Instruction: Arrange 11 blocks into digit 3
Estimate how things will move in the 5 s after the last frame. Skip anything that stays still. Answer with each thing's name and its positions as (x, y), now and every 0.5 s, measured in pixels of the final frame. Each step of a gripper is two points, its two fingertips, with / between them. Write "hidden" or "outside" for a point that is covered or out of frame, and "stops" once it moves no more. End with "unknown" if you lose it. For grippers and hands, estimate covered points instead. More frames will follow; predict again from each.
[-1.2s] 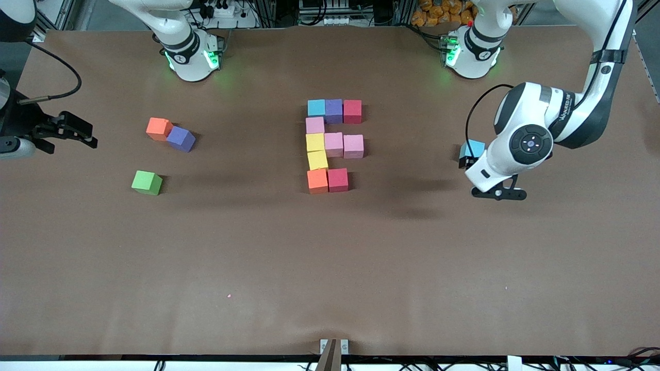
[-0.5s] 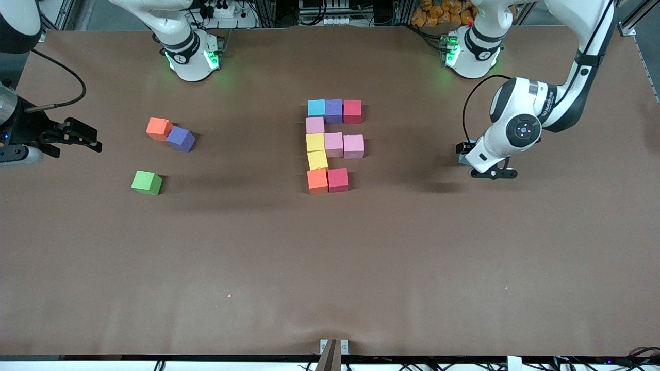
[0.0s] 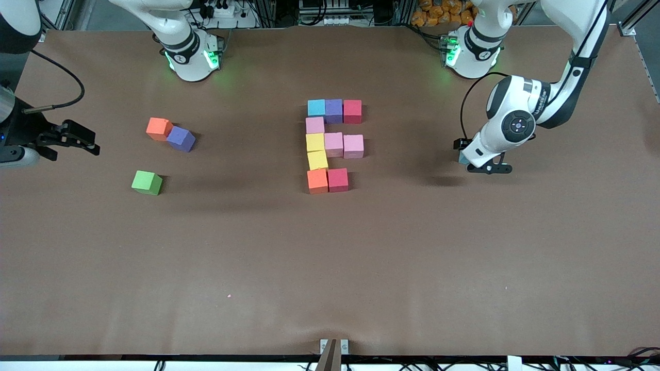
light blue block: (471, 154) (471, 154) (471, 154) (470, 166) (430, 184) (394, 184) (373, 181) (361, 180) stops
robot's left gripper: (461, 149)/(488, 149) (459, 146)/(485, 149) (463, 147)/(483, 150) (466, 159)/(481, 164) (432, 171)/(446, 180) (401, 173)/(412, 185) (377, 169)/(384, 182) (368, 169)/(373, 183) (364, 171)/(368, 185) (360, 173)/(363, 187) (359, 170)/(365, 193)

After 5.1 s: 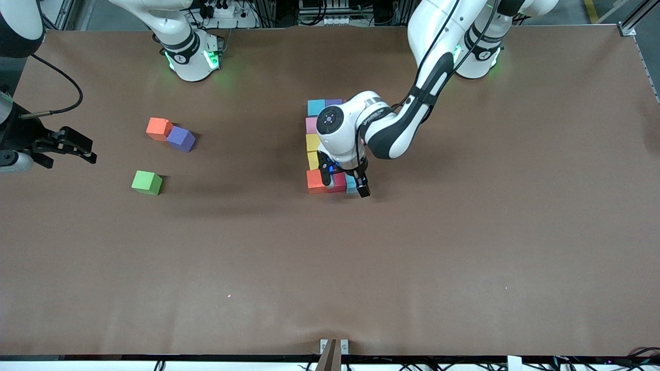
robot's left gripper: (361, 169)/(367, 192) (368, 159)/(381, 184) (402, 167)/(434, 184) (448, 164)/(490, 165) (524, 171)/(566, 165) (555, 164)/(598, 160) (560, 156)/(604, 152) (570, 147)/(615, 143) (575, 143)/(619, 138) (559, 141)/(604, 138) (558, 140)/(602, 137)

